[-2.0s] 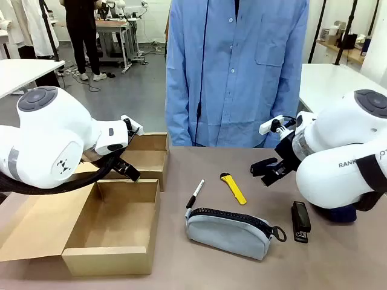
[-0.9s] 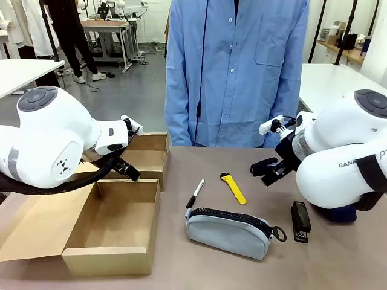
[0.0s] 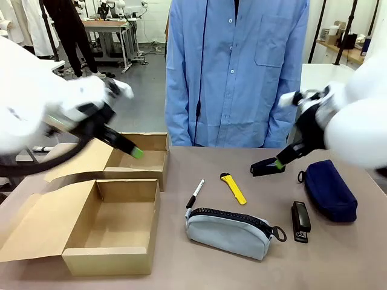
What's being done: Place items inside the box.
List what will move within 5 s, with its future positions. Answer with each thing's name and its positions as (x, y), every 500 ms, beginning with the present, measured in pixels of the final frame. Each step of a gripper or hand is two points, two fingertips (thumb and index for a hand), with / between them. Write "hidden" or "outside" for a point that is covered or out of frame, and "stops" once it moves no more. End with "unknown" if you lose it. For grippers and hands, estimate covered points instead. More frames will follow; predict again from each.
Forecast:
light grey pencil case: (229, 233) (229, 233) (229, 233) (229, 233) (229, 233) (229, 233) (232, 226) (209, 172) (150, 138) (130, 149) (129, 156)
hand on the left: outside outside outside outside (216, 143)/(212, 150) (247, 184)/(251, 196) (262, 206)/(275, 221) (222, 151)/(226, 162) (151, 125)/(138, 138) (128, 148)/(114, 161) (130, 160)/(117, 168)
robot's left gripper: (139, 155)/(121, 145) (25, 124)/(35, 138) outside outside outside stops
robot's right gripper: (302, 154)/(278, 163) (382, 137)/(376, 117) outside outside outside (355, 162)/(333, 150) outside outside outside (379, 162)/(352, 154) (380, 163)/(352, 154)

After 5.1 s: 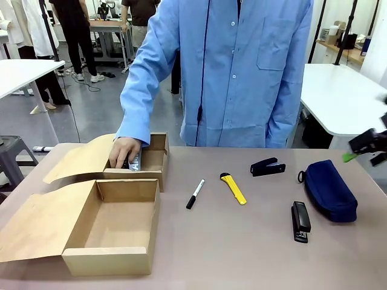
navy blue pencil case: (330, 192) (330, 192) (330, 192) (330, 192) (330, 191) (329, 191) (329, 191) (347, 186) (379, 177) (383, 173) (352, 183)
white marker with black cap: (195, 194) (195, 194) (195, 194) (195, 194) (195, 194) (195, 194) (195, 194) (195, 194) (195, 194) (191, 190) (194, 164)
hand on the left: (131, 162)/(118, 168) (132, 165)/(117, 168) outside outside outside outside (189, 143)/(185, 146) (193, 162)/(188, 168) (199, 193)/(192, 203) (194, 199)/(183, 204) (177, 160)/(172, 165)
robot's right gripper: (374, 164)/(347, 157) (347, 168)/(317, 168) (355, 177)/(323, 176) (344, 187)/(314, 184) (330, 195)/(314, 193) (324, 194)/(320, 194) (322, 194)/(319, 193) (324, 193)/(321, 192) outside outside (352, 183)/(347, 182)

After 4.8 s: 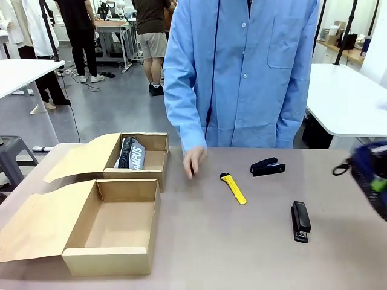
navy blue pencil case: (374, 180) (320, 188) (328, 187) (204, 192) (101, 206) (98, 206) (101, 216) (105, 225) (106, 224) stops
white marker with black cap: (194, 164) hidden hidden hidden (161, 159) (161, 159) hidden hidden hidden hidden hidden
black stapler: (301, 222) (301, 222) (301, 222) (301, 222) (301, 222) (301, 222) (301, 222) (301, 222) (301, 222) (298, 215) (290, 197)
hand on the left: (197, 172)/(190, 178) (148, 141)/(145, 144) (148, 156)/(149, 163) outside outside outside outside outside outside outside outside
robot's right gripper: (386, 190)/(381, 189) (307, 181)/(302, 180) (312, 182)/(307, 181) (181, 176)/(176, 174) (107, 188)/(102, 186) (104, 186)/(100, 185) (101, 203)/(96, 201) (108, 212)/(104, 211) (120, 222)/(90, 213) (117, 223)/(91, 215) (119, 221)/(87, 209)

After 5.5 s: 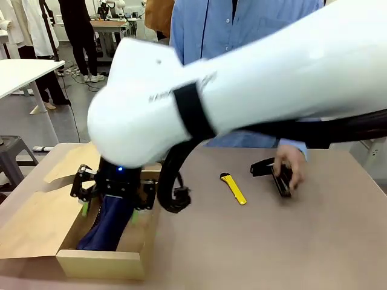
black stapler: (282, 180) (252, 158) (221, 136) (195, 128) (177, 141) (160, 155) (152, 160) stops
hand on the left: outside outside outside (204, 116)/(197, 130) (199, 118)/(194, 128) (194, 119)/(192, 126) outside outside outside (193, 132)/(190, 138) (225, 155)/(230, 161)
hand on the right: (276, 175)/(292, 189) (258, 150)/(266, 164) (241, 125)/(241, 139) (230, 109)/(226, 124) outside outside outside outside outside outside outside
robot's right gripper: (128, 218)/(86, 210) (220, 249)/(173, 248) (220, 250)/(173, 248) (285, 209)/(252, 177) (373, 171)/(378, 128) (362, 184)/(376, 146) (369, 176)/(384, 137) (369, 177)/(384, 137) (354, 188)/(355, 151) (338, 178)/(313, 156) (359, 176)/(327, 161)

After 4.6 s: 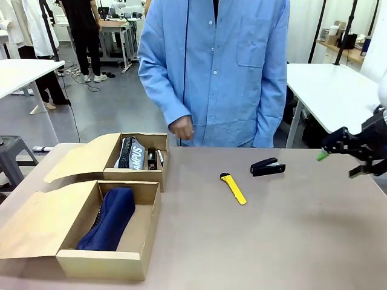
yellow utility knife: (233, 188) (233, 188) (233, 188) (206, 167) (160, 132) (143, 134) (133, 146) (123, 157) hidden (123, 156) (123, 156)
hand on the left: (193, 132)/(190, 138) (233, 161)/(240, 167) (241, 180)/(246, 190) (216, 166)/(217, 177) (168, 130)/(165, 139) (152, 131)/(145, 139) (143, 141)/(132, 148) (134, 150)/(120, 157) (140, 154)/(120, 158) (149, 129)/(127, 134) (160, 111)/(151, 120)
robot's right gripper: (347, 175)/(318, 158) (359, 176)/(327, 161) (330, 169)/(302, 159) (373, 179)/(346, 164) (358, 183)/(332, 169) (290, 158)/(263, 155) (289, 160)/(262, 157) (279, 157)/(254, 156) (278, 159)/(253, 158) (272, 156)/(260, 166) (265, 161)/(268, 172)

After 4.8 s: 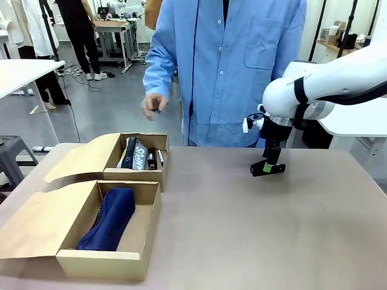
black stapler: (267, 167) (267, 167) (267, 167) (269, 170) (270, 171) (269, 169) (284, 166) (305, 184) (312, 196) (276, 191) (302, 205)
cardboard box with lid: (116, 159) (116, 159) (116, 159) (116, 159) (116, 159) (116, 159) (116, 159) (116, 159) (116, 159) (132, 154) (136, 158)
hand on the left: (160, 111)/(151, 120) outside outside outside outside outside outside (112, 116)/(114, 129) (107, 114)/(109, 130) (130, 101)/(124, 112) (161, 122)/(155, 124)
hand on the right: outside outside outside outside outside outside (224, 127)/(226, 136) (148, 131)/(143, 144) (87, 145)/(83, 167) (117, 128)/(105, 147) (150, 146)/(150, 160)
robot's right gripper: (266, 158)/(264, 170) (264, 158)/(266, 169) (263, 162)/(264, 173) (268, 173)/(268, 176) (270, 173)/(270, 173) (269, 170)/(269, 175) (280, 163)/(274, 165) (323, 188)/(309, 184) (315, 202)/(300, 195) (270, 194)/(256, 188) (307, 212)/(291, 205)

